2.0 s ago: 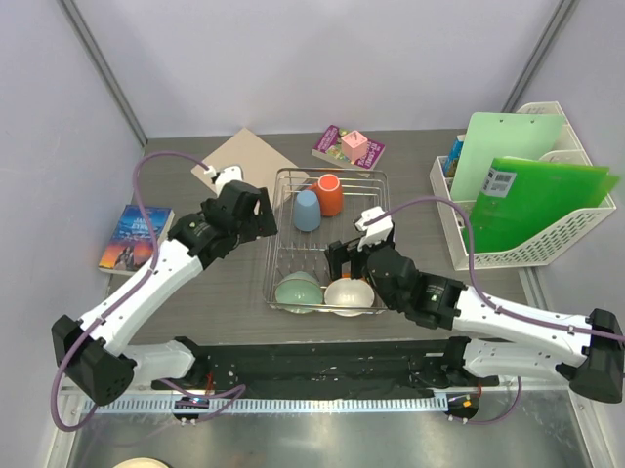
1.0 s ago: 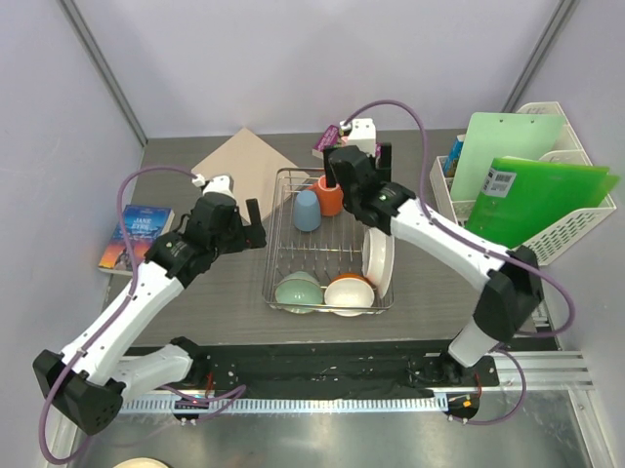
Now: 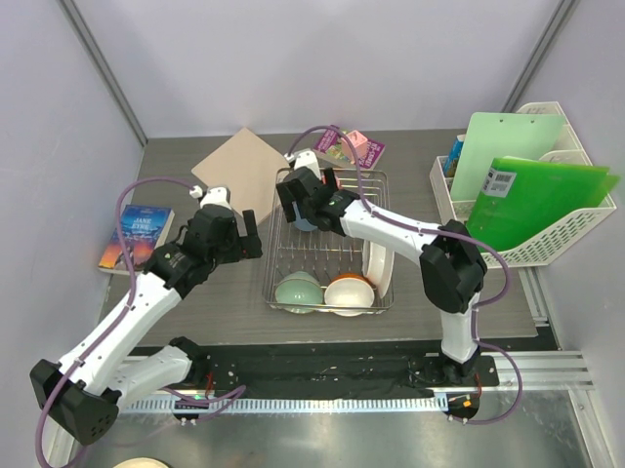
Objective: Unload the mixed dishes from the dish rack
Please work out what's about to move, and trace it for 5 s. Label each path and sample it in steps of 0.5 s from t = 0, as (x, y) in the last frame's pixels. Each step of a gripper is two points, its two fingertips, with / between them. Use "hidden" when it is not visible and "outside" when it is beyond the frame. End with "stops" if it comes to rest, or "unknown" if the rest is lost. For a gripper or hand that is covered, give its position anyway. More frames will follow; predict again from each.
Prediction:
blue cup: (307, 211) (307, 211) hidden hidden (313, 176) (304, 180) (302, 185) (289, 184) (228, 168) (195, 186) (197, 197)
robot's left gripper: (223, 246)/(259, 242) (223, 249)/(259, 244) (223, 249)/(259, 244) (223, 249)/(259, 244) (242, 218)/(266, 210) (271, 199)/(286, 192) (278, 183)/(288, 180) (289, 183)/(289, 183) (231, 143)/(232, 142) (202, 177)/(203, 177) (207, 183)/(207, 182)
robot's right gripper: (294, 208)/(326, 198) (292, 212)/(320, 202) (295, 211)/(317, 203) (293, 200)/(318, 193) (317, 171)/(332, 172) (314, 179)/(321, 179) (310, 185)/(317, 186) (307, 187)/(312, 188) (327, 191)/(358, 193) (352, 207)/(387, 210) (350, 207)/(385, 209)

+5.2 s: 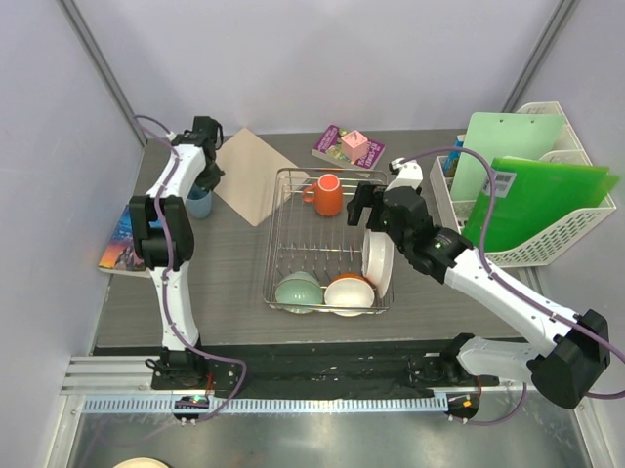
orange mug: (327, 195) (327, 195) (327, 195) (327, 195) (327, 195) (327, 195) (329, 197) (325, 194) (317, 182) (314, 180) (309, 183)
white plate: (378, 258) (378, 258) (380, 258) (387, 258) stops
robot's left gripper: (209, 190)/(210, 190) (200, 187)/(217, 176) (189, 162)/(213, 144) (230, 203)/(263, 190) (225, 206)/(259, 193) (228, 210)/(261, 198) (229, 215)/(262, 203) (232, 216)/(265, 203) (252, 214)/(277, 199) (276, 193)/(287, 183) (293, 193)/(298, 187)
robot's right gripper: (349, 206)/(384, 208) (349, 206)/(384, 208) (348, 203)/(383, 206) (318, 188)/(353, 182) (313, 192)/(345, 183) (318, 188)/(349, 180) (318, 196)/(343, 189) (322, 198)/(349, 192) (314, 176)/(334, 180) (313, 180)/(322, 187) (310, 180)/(316, 186)

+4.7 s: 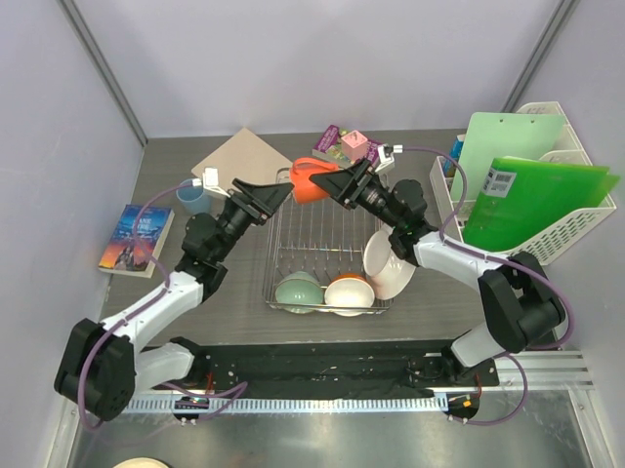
orange mug: (312, 180) (308, 185) (306, 186) (306, 192) (305, 192) (306, 193) (309, 195) (294, 189) (249, 164) (228, 173) (229, 185)
robot's left gripper: (283, 190)/(290, 183) (296, 192)/(300, 188) (305, 183)/(305, 183) (303, 195)/(308, 190) (300, 207)/(306, 202) (305, 203)/(308, 200) (311, 200)/(311, 199) (292, 202)/(294, 201) (261, 183)/(263, 182) (237, 176)/(239, 175) (240, 169)/(242, 169)
robot's right gripper: (312, 177)/(319, 184) (306, 183)/(313, 190) (303, 183)/(308, 191) (303, 190)/(313, 195) (304, 189)/(314, 194) (305, 190)/(315, 194) (308, 191)/(316, 200) (326, 178)/(349, 181) (345, 182)/(374, 186) (352, 204)/(382, 210) (352, 210)/(381, 216)

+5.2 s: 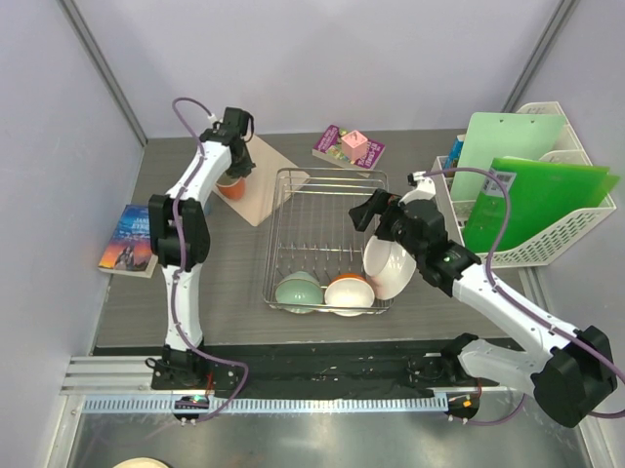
wire dish rack: (328, 241) (328, 241) (328, 241) (328, 241) (328, 241) (328, 241) (328, 241) (330, 241) (348, 241) (348, 238) (345, 235)
green bowl: (299, 292) (299, 292) (299, 292) (299, 292) (299, 292) (299, 292) (299, 292) (300, 292) (310, 288) (312, 284) (311, 283)
orange and white bowl: (349, 294) (349, 294) (349, 294) (349, 294) (349, 294) (349, 294) (349, 294) (350, 295) (360, 298) (362, 292) (361, 289)
robot's left gripper: (242, 176)/(244, 175) (232, 183)/(251, 176) (224, 160)/(255, 148) (262, 182)/(300, 178) (263, 220)/(299, 215) (276, 224)/(308, 217) (282, 236)/(312, 229) (286, 244)/(316, 236) (289, 248)/(319, 240) stops
robot's right gripper: (352, 211)/(381, 218) (350, 210)/(379, 217) (349, 209)/(378, 215) (353, 210)/(385, 216) (404, 192)/(439, 202) (398, 245)/(425, 253) (380, 249)/(407, 257) (383, 251)/(395, 254) (381, 253)/(387, 254) (378, 244)/(384, 245) (375, 239)/(381, 240)

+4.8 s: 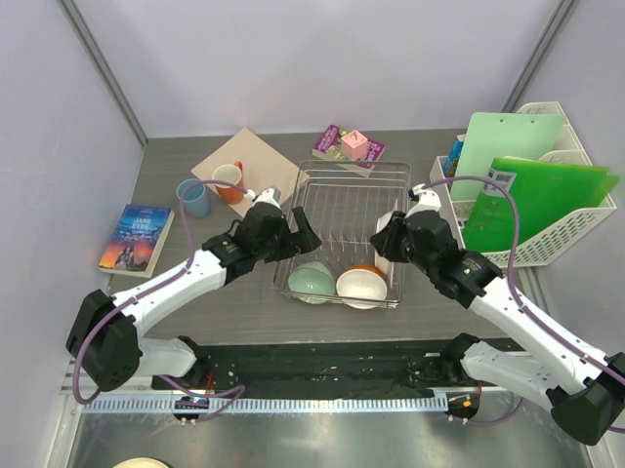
white plate: (388, 246) (390, 252) (389, 252) (389, 251) (390, 250) (393, 249) (393, 247) (393, 243) (388, 239) (381, 230) (383, 225)
wire dish rack: (345, 234) (347, 237) (342, 236) (342, 235) (342, 234) (342, 233) (341, 232) (340, 230) (336, 226) (328, 221) (332, 220)
orange and white bowl: (361, 287) (361, 292) (358, 291) (358, 290) (359, 288) (360, 287) (360, 286) (360, 282) (357, 278) (353, 270) (357, 268)
tan board: (250, 176) (250, 176) (250, 176) (250, 176) (250, 176) (250, 176) (250, 176) (249, 176) (246, 176) (237, 175) (236, 175)
robot's left gripper: (290, 249)/(319, 241) (293, 249)/(318, 241) (274, 220)/(307, 213) (267, 240)/(293, 237) (282, 241)/(283, 241) (285, 242)/(285, 241) (284, 242)/(285, 242) (283, 242)/(284, 242) (282, 241)/(282, 240) (273, 238)/(273, 238) (275, 238)/(276, 238)
robot's right gripper: (375, 238)/(382, 239) (376, 249)/(382, 249) (375, 249)/(381, 249) (375, 248)/(380, 249) (376, 248)/(381, 248) (381, 246)/(386, 247) (381, 243)/(385, 244) (381, 237)/(385, 239) (379, 236)/(383, 237) (373, 222)/(376, 224) (374, 218)/(378, 221)

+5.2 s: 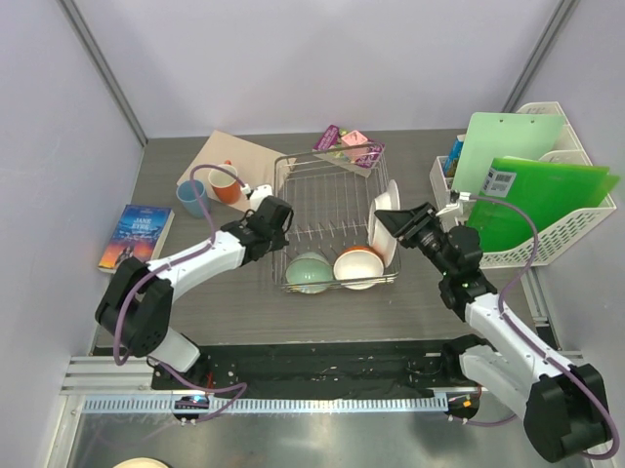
white plate: (384, 223) (366, 226) (365, 231) (372, 218) (370, 215) (356, 223) (360, 234) (358, 255) (344, 263) (333, 268) (332, 270)
wire dish rack: (334, 219) (347, 222) stops
orange and white bowl: (358, 267) (369, 272) (376, 270) (380, 271) (382, 271) (382, 271) (382, 271) hidden (382, 271) stops
robot's left gripper: (278, 240)/(279, 240) (289, 239)/(290, 239) (288, 239)/(291, 239) (276, 223)/(296, 218) (268, 208)/(297, 202) (256, 201)/(289, 192) (254, 209)/(286, 200) (269, 222)/(298, 222) (281, 225)/(306, 229) (300, 243)/(321, 250) (311, 254)/(320, 258)
robot's right gripper: (376, 212)/(379, 215) (370, 215)/(371, 216) (365, 222)/(367, 223) (372, 202)/(376, 202) (365, 209)/(370, 207) (335, 237)/(340, 232) (335, 258)/(339, 253) (336, 283)/(338, 278) (323, 291)/(324, 287) (314, 296)/(315, 291) (311, 296)/(313, 291)

